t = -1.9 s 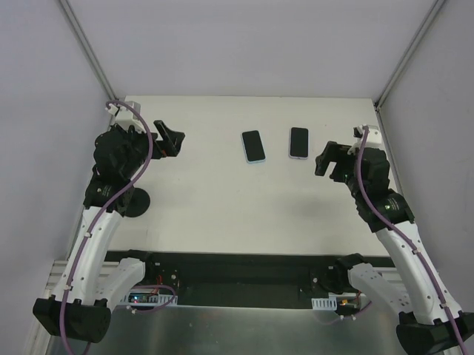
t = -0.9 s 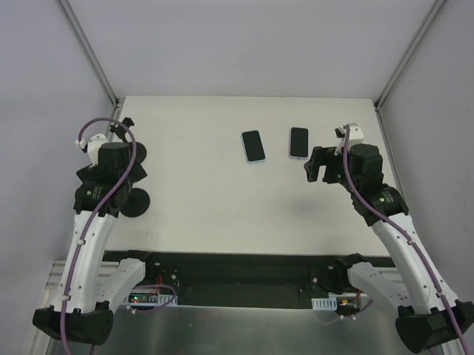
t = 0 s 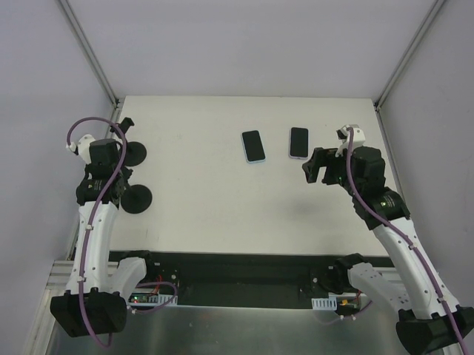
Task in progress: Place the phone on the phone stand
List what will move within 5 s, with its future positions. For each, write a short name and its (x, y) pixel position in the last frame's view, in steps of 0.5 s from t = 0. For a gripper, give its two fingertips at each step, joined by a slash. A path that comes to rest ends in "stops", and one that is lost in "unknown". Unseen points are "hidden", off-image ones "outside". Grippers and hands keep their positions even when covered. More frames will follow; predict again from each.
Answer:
black phone stand: (132, 191) (197, 184) (212, 191) (215, 192) (216, 190) (218, 185) (221, 182) (223, 185) stops
robot's left gripper: (118, 174)/(122, 170) (189, 164)/(193, 164) (206, 165)/(213, 168) (203, 171)/(214, 177) (209, 173)/(211, 174) (208, 166)/(211, 166) (214, 167)/(218, 167) (210, 168)/(219, 170) (200, 170)/(220, 176) (193, 166)/(214, 173) (192, 164)/(212, 170)
robot's right gripper: (304, 165)/(330, 162) (264, 177)/(289, 168) (257, 181)/(279, 173) (250, 155)/(272, 151) (225, 197)/(242, 192) (212, 205)/(213, 205) (225, 205)/(226, 205) (233, 201)/(236, 202) (248, 177)/(267, 176) (248, 144)/(268, 140) (249, 148)/(268, 143)

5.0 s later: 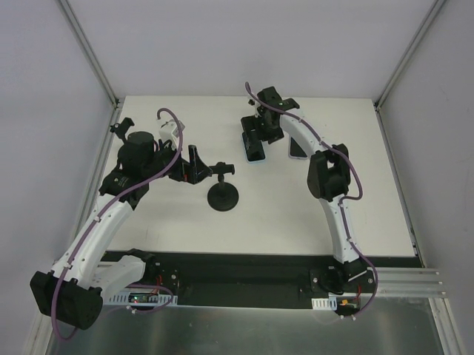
phone in light blue case: (253, 146) (253, 146) (255, 148) (265, 180) (264, 189) (264, 188) (266, 188) (264, 192) stops
robot's left gripper: (192, 164)/(212, 170) (193, 164)/(212, 170) (193, 165)/(212, 170) (192, 165)/(211, 169) (199, 166)/(213, 171) (211, 170)/(221, 174) (198, 160)/(217, 168) (209, 148)/(226, 151) (205, 132)/(224, 136) (198, 141)/(219, 147) (199, 142)/(220, 148)
robot's right gripper: (249, 148)/(269, 143) (244, 154)/(264, 149) (251, 155)/(262, 152) (263, 194)/(279, 189) (252, 200)/(274, 192) (255, 197)/(270, 192) (258, 197)/(274, 194) (268, 190)/(268, 190) (254, 187)/(278, 183) (256, 192)/(279, 188) (253, 193)/(277, 190)

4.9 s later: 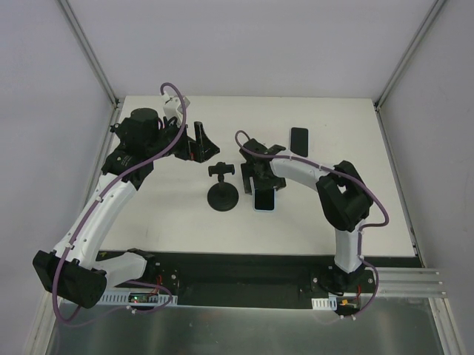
phone in light blue case: (264, 192) (266, 192) (267, 192) (276, 187) (278, 172) (273, 174) (266, 177) (248, 190) (246, 201) stops
robot's left gripper: (199, 142)/(220, 148) (199, 143)/(220, 149) (200, 143)/(220, 150) (215, 147)/(230, 153) (253, 139)/(268, 148) (270, 155)/(279, 160) (268, 163)/(269, 164) (247, 180)/(248, 182) (249, 187)/(249, 189) (253, 183)/(253, 190) (257, 188)/(256, 191)
robot's right gripper: (253, 192)/(276, 189) (255, 192)/(276, 191) (259, 189)/(276, 191) (268, 189)/(285, 187) (269, 175)/(286, 167) (266, 179)/(284, 168) (257, 182)/(281, 167) (245, 209)/(257, 190) (238, 209)/(239, 202) stops

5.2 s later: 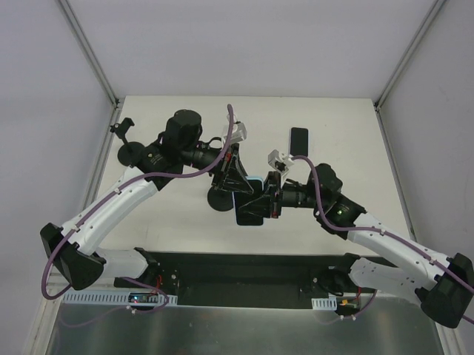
black phone stand: (222, 189) (222, 189) (222, 189) (222, 189) (224, 191) (227, 197) (228, 201) (228, 201) (228, 200) (225, 195) (226, 195)
phone in light blue case: (249, 201) (226, 178) (194, 162) (193, 158) (203, 164) (227, 181) (242, 184) (244, 181) (239, 181) (231, 181) (227, 176)
robot's left gripper: (256, 189)/(256, 190) (228, 166)/(229, 168) (190, 153)/(192, 155) (189, 148)/(191, 150) (192, 150)/(195, 151) (221, 176)/(221, 179) (249, 172)/(249, 174) (249, 169)/(249, 171) (245, 167)/(244, 169) (232, 168)/(233, 170) (223, 161)/(225, 163)
robot's right gripper: (239, 206)/(239, 204) (243, 196)/(258, 179) (233, 173)/(256, 165) (230, 171)/(239, 168) (233, 169)/(234, 169) (239, 169)/(239, 169) (238, 176)/(239, 176) (240, 174)/(240, 174) (239, 175)/(239, 174) (239, 172)/(239, 171) (241, 172)/(242, 171)

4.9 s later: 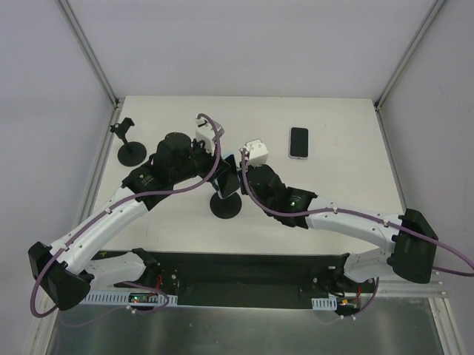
phone in light blue case: (227, 176) (229, 176) (231, 175) (231, 174) (230, 177) (229, 178) (229, 178) (230, 178) (238, 171) (240, 168) (235, 173)
robot's left gripper: (221, 161)/(223, 162) (229, 168)/(231, 170) (233, 171)/(235, 173) (230, 160)/(232, 162) (232, 166)/(233, 169) (233, 170)/(234, 172) (234, 166)/(234, 169) (227, 161)/(234, 176) (223, 168)/(230, 183) (230, 181)/(232, 184) (223, 176)/(231, 186)
robot's right gripper: (240, 171)/(240, 171) (247, 180)/(247, 179) (249, 184)/(252, 183) (239, 195)/(256, 178) (238, 193)/(244, 175) (228, 188)/(230, 171) (226, 179)/(227, 175) (229, 182)/(231, 175) (237, 174)/(239, 169) stops

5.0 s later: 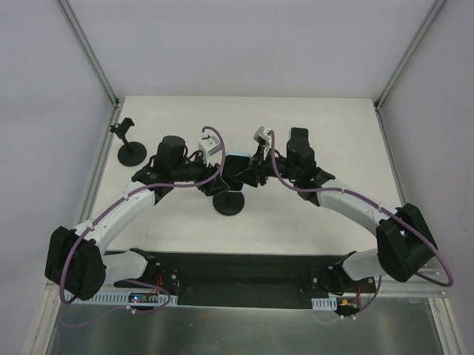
black phone stand: (229, 193) (278, 187) (329, 173) (353, 148) (361, 138) stops
phone in light blue case: (235, 173) (281, 164) (335, 147) (364, 120) (373, 110) stops
robot's left gripper: (222, 175)/(230, 186) (196, 152)/(211, 166) (196, 153)/(211, 165) (203, 157)/(217, 171) (205, 158)/(219, 171) (202, 156)/(217, 169) (153, 154)/(181, 151) (134, 164)/(155, 146) (111, 141)/(128, 121) (115, 134)/(123, 125) (127, 132)/(129, 130)
robot's right gripper: (234, 175)/(237, 169) (274, 170)/(282, 167) (335, 153)/(341, 155) (366, 124)/(371, 125) (361, 115)/(381, 118) (356, 148)/(376, 162) (247, 187)/(262, 177) (247, 195)/(263, 187) (253, 186)/(270, 179) stops

